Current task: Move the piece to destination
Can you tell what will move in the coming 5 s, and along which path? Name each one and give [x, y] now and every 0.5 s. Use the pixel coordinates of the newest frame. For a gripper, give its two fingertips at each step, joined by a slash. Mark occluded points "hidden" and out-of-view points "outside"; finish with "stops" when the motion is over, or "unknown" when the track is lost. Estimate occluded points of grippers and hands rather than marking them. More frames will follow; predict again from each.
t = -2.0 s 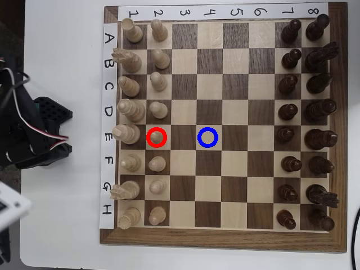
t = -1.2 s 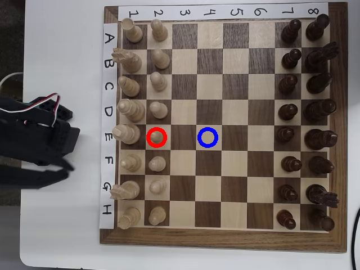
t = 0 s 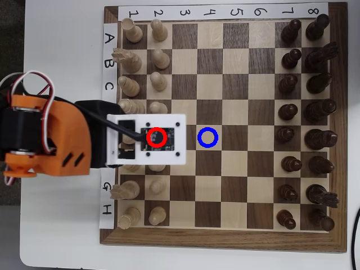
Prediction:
gripper: [144, 136]/[143, 147] [145, 139]/[142, 157] [152, 140]/[148, 158] [152, 136]/[147, 156] [154, 128]/[151, 149] [151, 125]/[148, 147] [152, 125]/[149, 147] [159, 123]/[157, 142] [162, 123]/[160, 139] [162, 125]/[161, 138] [162, 128]/[161, 138]

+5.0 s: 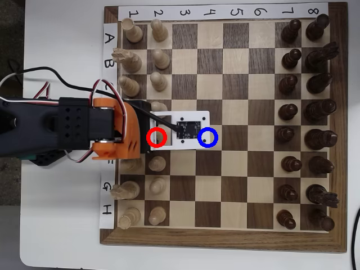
white wooden pawn: [157, 137] [157, 137] [157, 137] [160, 134] [164, 130] [172, 128] [191, 134] [211, 140] hidden hidden hidden
gripper: [162, 128]/[161, 138] [162, 131]/[161, 138] [161, 132]/[161, 138] [161, 133]/[160, 139] [164, 132]/[163, 138] [181, 119]/[180, 126] [215, 119]/[214, 126] [215, 138]/[214, 144] [212, 136]/[211, 142] [217, 135]/[216, 141] [218, 135]/[217, 141]

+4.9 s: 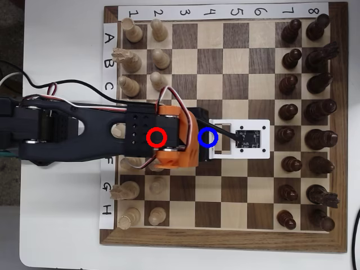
gripper: [217, 135]/[216, 141] [216, 135]/[215, 141] [215, 130]/[213, 147] [207, 124]/[206, 138] [179, 124]/[179, 124] [135, 149]/[135, 150] [57, 223]/[56, 224] outside outside [16, 268]/[15, 269] [34, 257]/[34, 257]

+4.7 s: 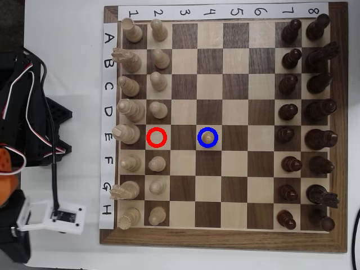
gripper: [24, 263]/[23, 264] [40, 252]/[40, 252] [40, 252]/[40, 252] [41, 249]/[41, 249] [44, 239]/[44, 240] [46, 230]/[46, 230] [45, 226]/[45, 226] stops

